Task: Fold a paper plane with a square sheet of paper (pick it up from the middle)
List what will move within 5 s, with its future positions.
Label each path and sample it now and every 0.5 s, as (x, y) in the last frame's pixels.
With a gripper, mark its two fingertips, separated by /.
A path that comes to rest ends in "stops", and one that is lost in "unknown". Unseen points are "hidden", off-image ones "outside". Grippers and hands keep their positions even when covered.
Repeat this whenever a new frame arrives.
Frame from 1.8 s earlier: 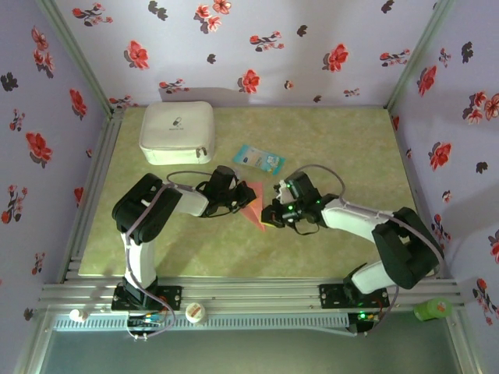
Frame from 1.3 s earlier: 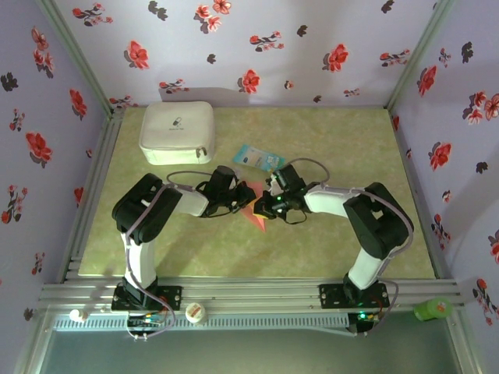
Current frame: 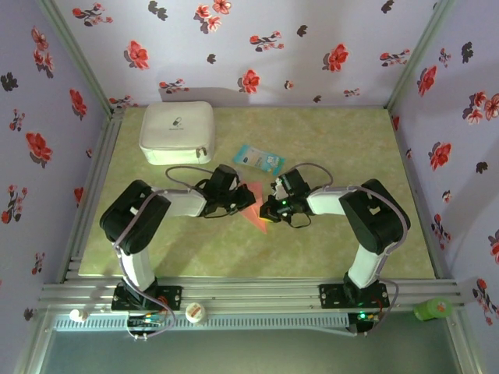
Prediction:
robot's left gripper: (255, 201)/(256, 201) (255, 205)/(255, 204) (249, 197)/(250, 196) (242, 189)/(243, 189) (231, 182)/(232, 181) (253, 189)/(255, 188) (251, 199)/(253, 198) stops
robot's right gripper: (260, 217)/(261, 217) (261, 217)/(261, 217) (261, 217)/(261, 217) (261, 218)/(261, 218) (262, 221)/(262, 221) (264, 222)/(264, 222) (264, 221)/(264, 222) (254, 211)/(254, 212) (253, 217)/(253, 217) (258, 224)/(259, 225) (267, 234)/(268, 234)

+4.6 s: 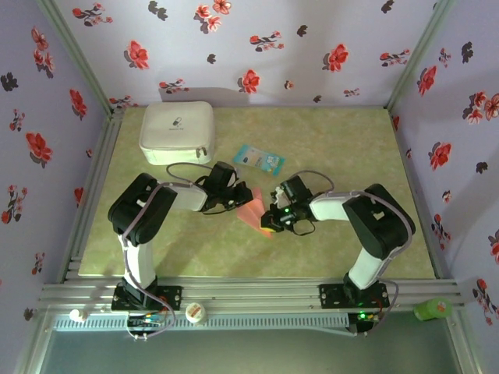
robot's left gripper: (252, 198)/(252, 198) (252, 198)/(252, 198) (252, 198)/(252, 198) (252, 198)/(253, 197) (255, 202)/(258, 201) (259, 213)/(261, 212) (252, 206)/(253, 205) (248, 200)/(249, 199) (244, 194)/(245, 193) (236, 186)/(236, 186) (233, 179)/(234, 178)

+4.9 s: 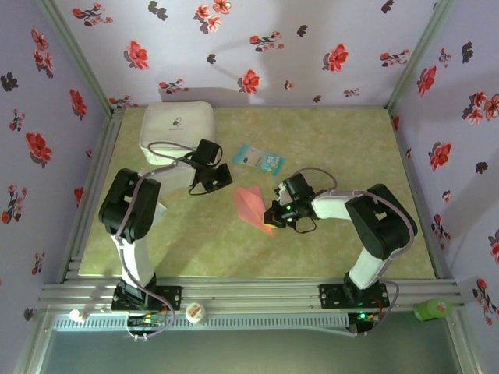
robot's left gripper: (229, 182)/(230, 182) (252, 188)/(253, 187) (251, 200)/(252, 199) stops
robot's right gripper: (264, 223)/(264, 223) (264, 224)/(264, 224) (265, 224)/(265, 224) (260, 216)/(261, 217) (257, 219)/(258, 220) (264, 231)/(266, 231) (273, 238)/(276, 239) (275, 220)/(279, 223) (273, 229)/(278, 232) (270, 227)/(275, 231) (272, 235)/(277, 239)

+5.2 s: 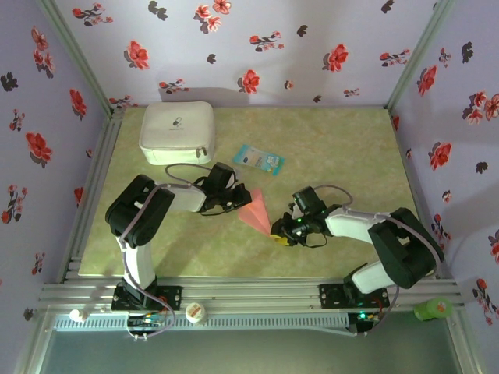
pink folded paper: (253, 209) (253, 209) (253, 209) (253, 209) (253, 209) (260, 204) (281, 185) (293, 182) (281, 193) (262, 206) (258, 209)
robot's left gripper: (250, 200)/(251, 200) (250, 200)/(251, 200) (250, 200)/(251, 200) (250, 200)/(251, 200) (249, 200)/(253, 198) (244, 183)/(250, 180) (216, 175)/(237, 171) (192, 183)/(216, 178) (186, 185)/(209, 177) (184, 187)/(207, 179) (199, 189)/(216, 183)
robot's right gripper: (271, 235)/(276, 239) (269, 234)/(273, 237) (266, 228)/(270, 232) (266, 222)/(269, 225) (268, 224)/(268, 225) (274, 220)/(274, 220) (292, 203)/(292, 203) (304, 201)/(304, 201) (292, 210)/(292, 210) (260, 227)/(265, 224) (266, 211)/(269, 212)

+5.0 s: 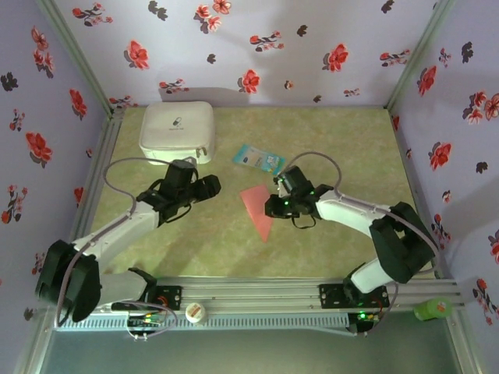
robot's left gripper: (199, 189)/(216, 183) (218, 192)/(231, 188) (241, 195)/(245, 193) (252, 198)/(252, 197) stops
robot's right gripper: (266, 212)/(269, 212) (259, 218)/(260, 219) (256, 217)/(257, 217) (256, 216)/(257, 217) (264, 208)/(268, 212) (274, 204)/(278, 208) (275, 206)/(280, 210) (274, 205)/(278, 209) (270, 200)/(273, 204) (268, 200)/(271, 202) (266, 198)/(269, 200)

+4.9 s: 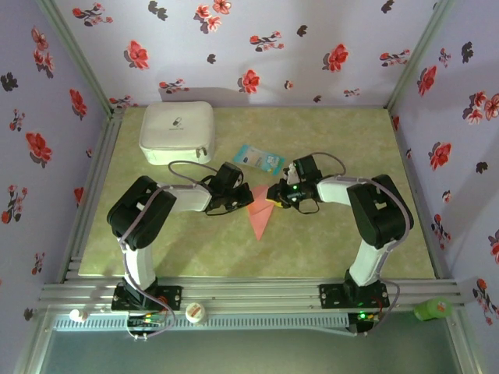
pink folded paper: (260, 208) (260, 208) (264, 205) (272, 203) (272, 203) (272, 203) (272, 203) (272, 203) (272, 202) (271, 201) (268, 198)
robot's left gripper: (252, 200)/(252, 200) (252, 200)/(252, 200) (247, 194)/(256, 191) (257, 207)/(267, 209) (263, 211)/(272, 218) (264, 212)/(273, 219) (263, 213)/(268, 218) (264, 214)/(266, 216) (265, 214)/(265, 215) (264, 214)/(264, 214) (260, 216)/(261, 216)
robot's right gripper: (266, 198)/(270, 201) (268, 200)/(268, 201) (272, 198)/(272, 198) (283, 201)/(284, 201) (282, 198)/(283, 198) (282, 197)/(282, 197) (281, 197)/(281, 197) (281, 196)/(281, 196) (281, 195)/(282, 197) (294, 192)/(299, 198) (296, 195)/(302, 201)

